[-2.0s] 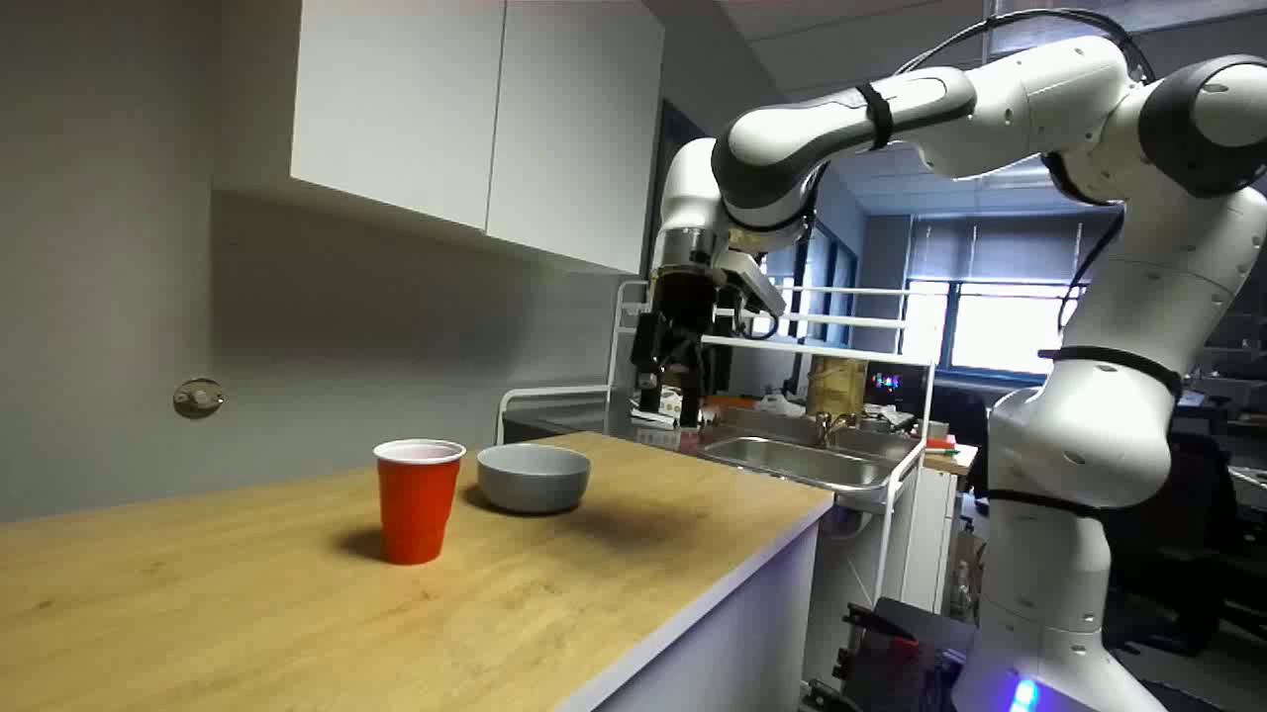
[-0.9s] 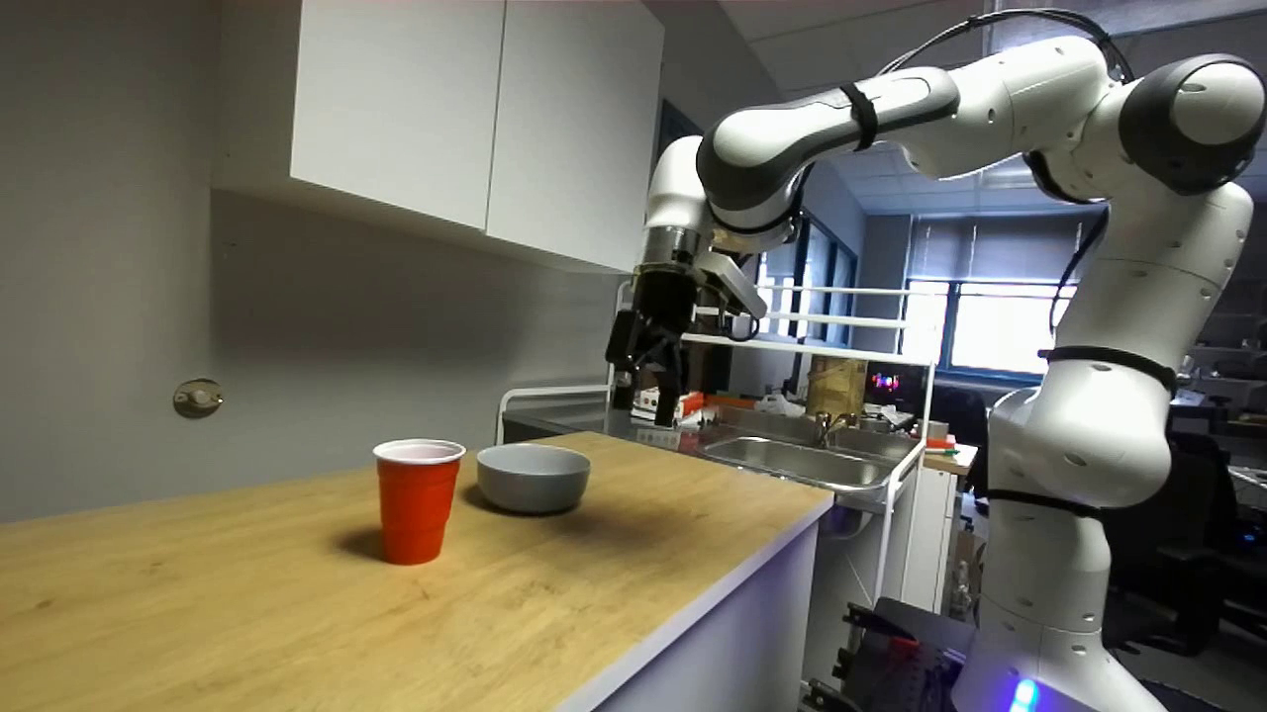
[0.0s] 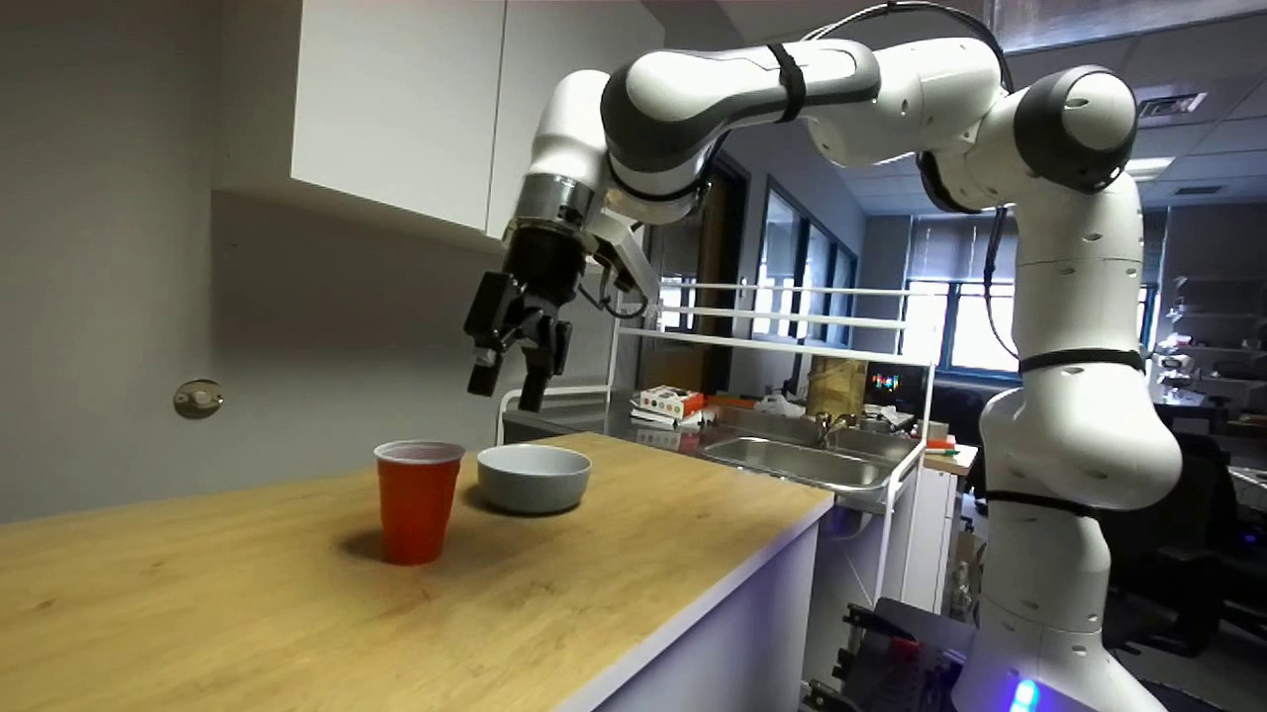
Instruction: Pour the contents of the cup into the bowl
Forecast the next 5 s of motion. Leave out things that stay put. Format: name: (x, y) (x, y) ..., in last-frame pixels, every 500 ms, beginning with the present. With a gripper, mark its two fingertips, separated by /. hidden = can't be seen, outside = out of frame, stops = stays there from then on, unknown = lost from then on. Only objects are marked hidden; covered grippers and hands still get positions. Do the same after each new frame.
red plastic cup: (418, 498) (418, 498) (418, 498) (418, 498) (418, 498) (409, 502) (394, 506) (373, 509) (366, 477) (364, 411) (395, 383)
gripper: (527, 409)/(485, 395) (442, 409)/(396, 411) (404, 410)/(354, 423) (423, 408)/(374, 421) (419, 449)/(366, 463) (400, 481)/(352, 495) (370, 482)/(355, 486) (359, 465)/(356, 466) (350, 439)/(346, 439) (359, 366)/(355, 366) (393, 343)/(390, 342)

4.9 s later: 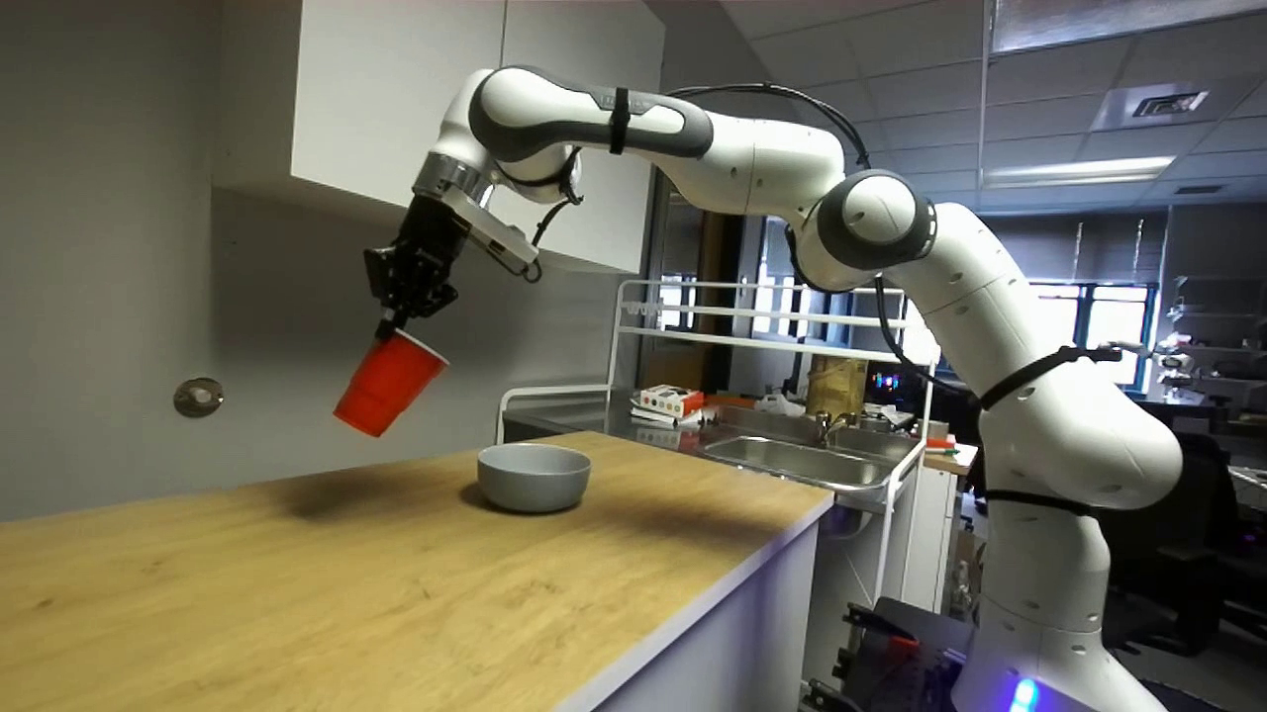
red plastic cup: (390, 382) (431, 395) (455, 401) (478, 407) (491, 399) (492, 379) (479, 357) (468, 339) (486, 386) (494, 405) (494, 400)
gripper: (387, 343)/(383, 342) (432, 356)/(429, 355) (454, 369)/(452, 367) (493, 389)/(492, 387) (520, 365)/(519, 362) (518, 353)/(517, 351) (506, 340)/(505, 338) (498, 313)/(497, 311) (512, 367)/(512, 366) (519, 381)/(519, 379) (524, 370)/(524, 368)

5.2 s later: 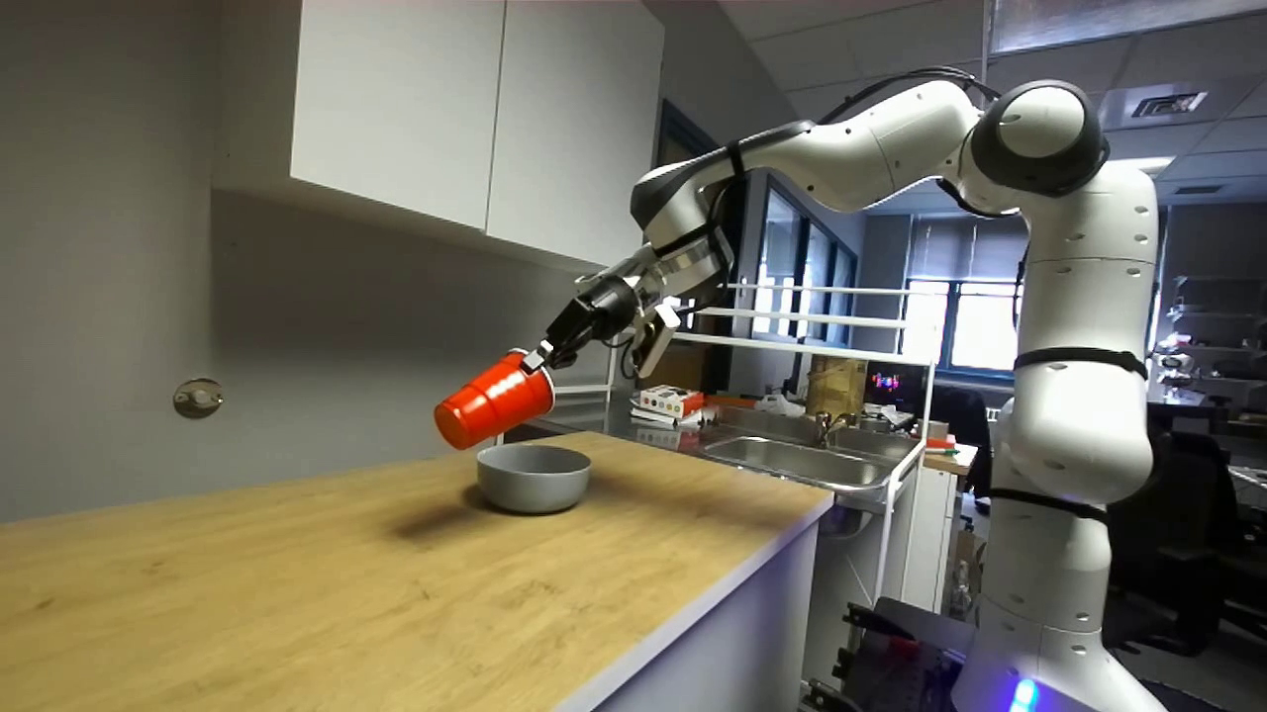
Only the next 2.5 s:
red plastic cup: (495, 400) (480, 387) (471, 372) (478, 364) (485, 361) (493, 366)
gripper: (524, 373)/(525, 371) (510, 362)/(511, 360) (499, 348)/(500, 346) (507, 346)/(508, 344) (510, 345)/(512, 342) (522, 358)/(524, 356)

